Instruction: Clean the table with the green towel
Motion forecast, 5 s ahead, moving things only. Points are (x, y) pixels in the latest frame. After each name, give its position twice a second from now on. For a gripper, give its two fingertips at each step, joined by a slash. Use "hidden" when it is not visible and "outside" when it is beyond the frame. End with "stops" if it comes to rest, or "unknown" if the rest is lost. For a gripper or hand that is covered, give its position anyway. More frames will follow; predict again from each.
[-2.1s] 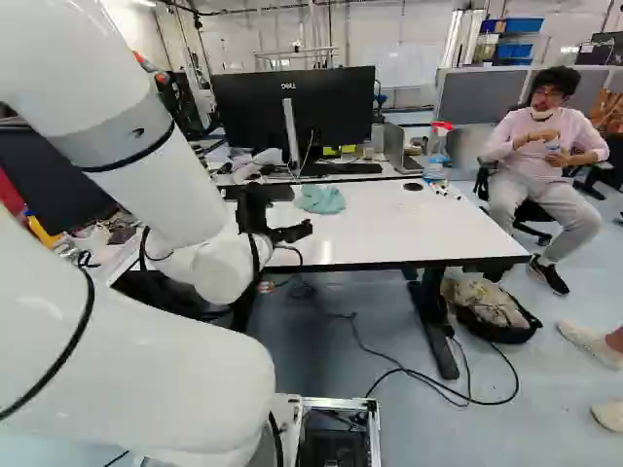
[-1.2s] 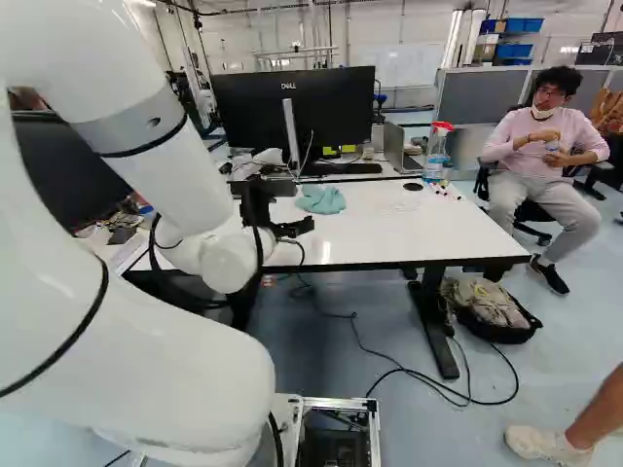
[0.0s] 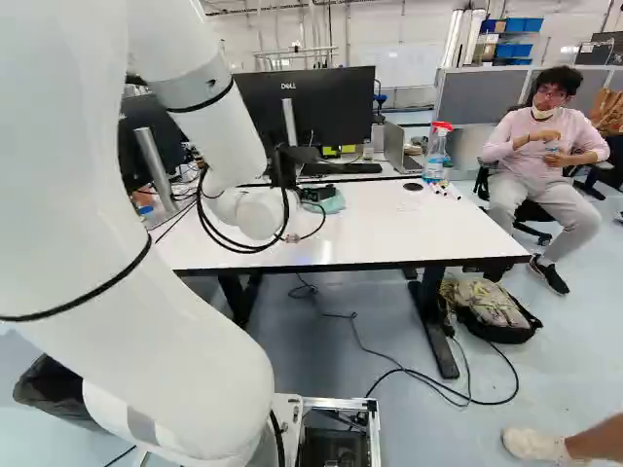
green towel: (320, 199) (320, 199) (320, 199) (320, 199) (320, 199) (320, 199) (320, 199) (321, 199) (319, 197) (309, 189) (295, 180)
robot's right gripper: (294, 187)/(333, 189) (299, 182)/(337, 183) (303, 183)/(338, 184) (307, 189)/(341, 190) (310, 197)/(343, 198) (312, 198)/(344, 200) (313, 198)/(343, 200) (325, 199)/(333, 200) (324, 195)/(330, 196) (311, 187)/(318, 187) (298, 179)/(305, 179)

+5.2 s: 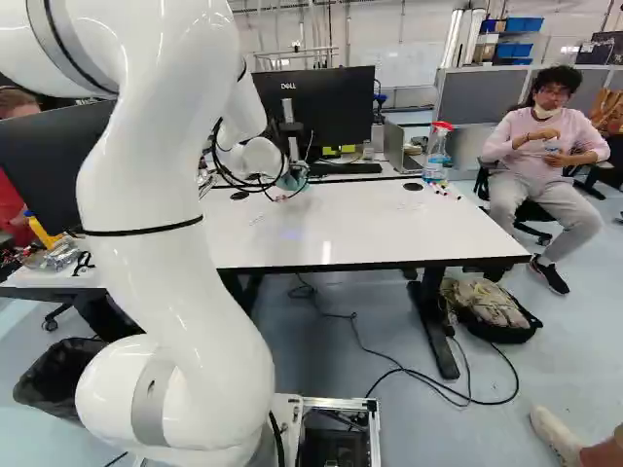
green towel: (290, 176) (278, 181) (267, 190) (260, 203) (258, 208) (258, 212) (259, 214) (259, 214) (256, 211) (252, 208) (242, 212)
robot's right gripper: (292, 176)/(299, 176) (279, 180)/(286, 179) (267, 190)/(274, 189) (261, 200)/(269, 199) (259, 207)/(266, 206) (260, 211)/(267, 211) (260, 214)/(268, 213) (260, 215)/(268, 214) (263, 210)/(270, 209) (253, 208)/(260, 207) (242, 213)/(249, 212)

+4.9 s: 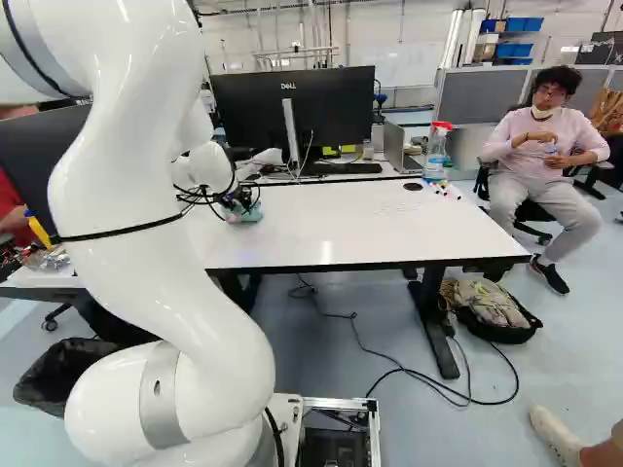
green towel: (243, 210) (238, 217) (245, 220) (255, 217) (257, 211) (248, 210) (240, 214) (243, 218) (255, 220) (261, 214) (258, 209)
robot's right gripper: (243, 211)/(251, 210) (238, 218)/(246, 217) (247, 222)/(254, 220) (260, 218)/(267, 217) (260, 211)/(267, 210) (249, 210)/(256, 209) (239, 215)/(246, 214) (244, 219)/(252, 218) (258, 219)/(265, 218) (266, 213)/(273, 212) (259, 210)/(266, 209)

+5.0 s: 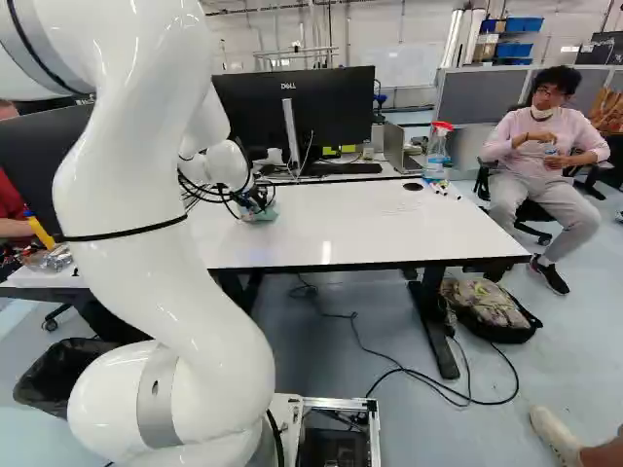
green towel: (258, 209) (255, 207) (244, 214) (231, 220) (226, 222) (226, 222) (235, 220) (251, 214) (268, 208) (284, 204) (299, 200)
robot's right gripper: (259, 210)/(266, 209) (257, 207)/(264, 206) (246, 214)/(253, 213) (231, 222)/(239, 220) (228, 222)/(236, 220) (228, 222)/(236, 220) (237, 220)/(245, 218) (254, 214)/(262, 213) (270, 209)/(278, 208) (286, 203)/(293, 203) (300, 199)/(308, 199)

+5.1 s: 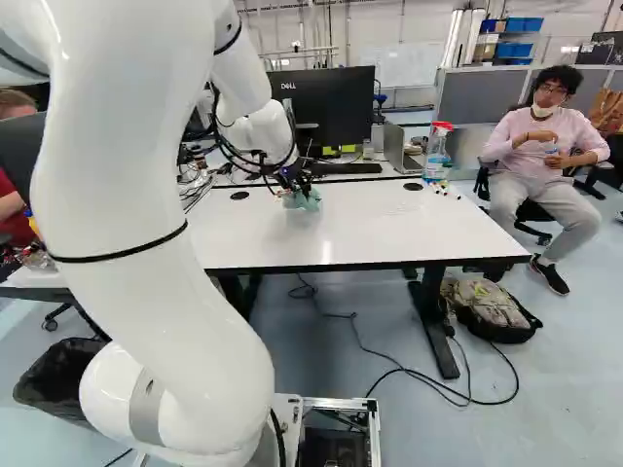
green towel: (302, 199) (316, 197) (331, 194) (346, 190) (361, 185) (377, 180) (391, 181) (394, 189) (394, 197) (393, 201) (393, 203)
robot's right gripper: (303, 199)/(311, 199) (318, 197)/(325, 198) (332, 193)/(340, 194) (347, 189)/(355, 190) (362, 184)/(370, 185) (378, 178)/(385, 179) (392, 178)/(400, 179) (396, 186)/(403, 187) (395, 195)/(402, 197) (395, 197)/(402, 199) (393, 203)/(400, 204)

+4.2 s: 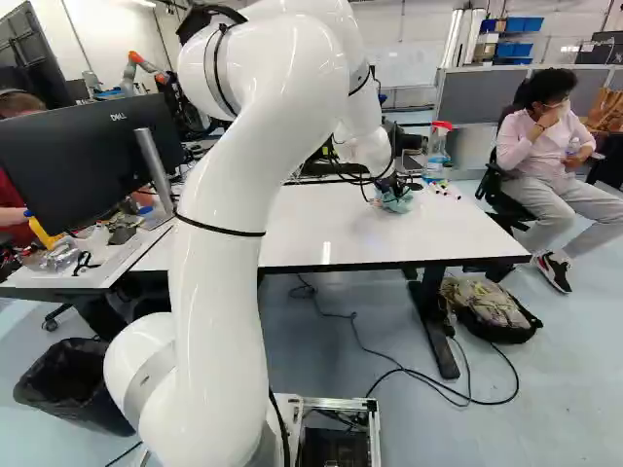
green towel: (393, 200) (393, 202) (392, 204) (392, 204) (390, 203) (384, 201) (374, 204) (376, 211) (389, 213) (402, 211) (405, 205)
robot's right gripper: (395, 197)/(402, 199) (394, 199)/(401, 200) (392, 204)/(399, 205) (392, 204)/(399, 205) (392, 203)/(399, 205) (381, 201)/(388, 202) (373, 204)/(380, 206) (377, 210)/(384, 212) (391, 211)/(399, 213) (404, 209)/(411, 211) (408, 203)/(415, 204)

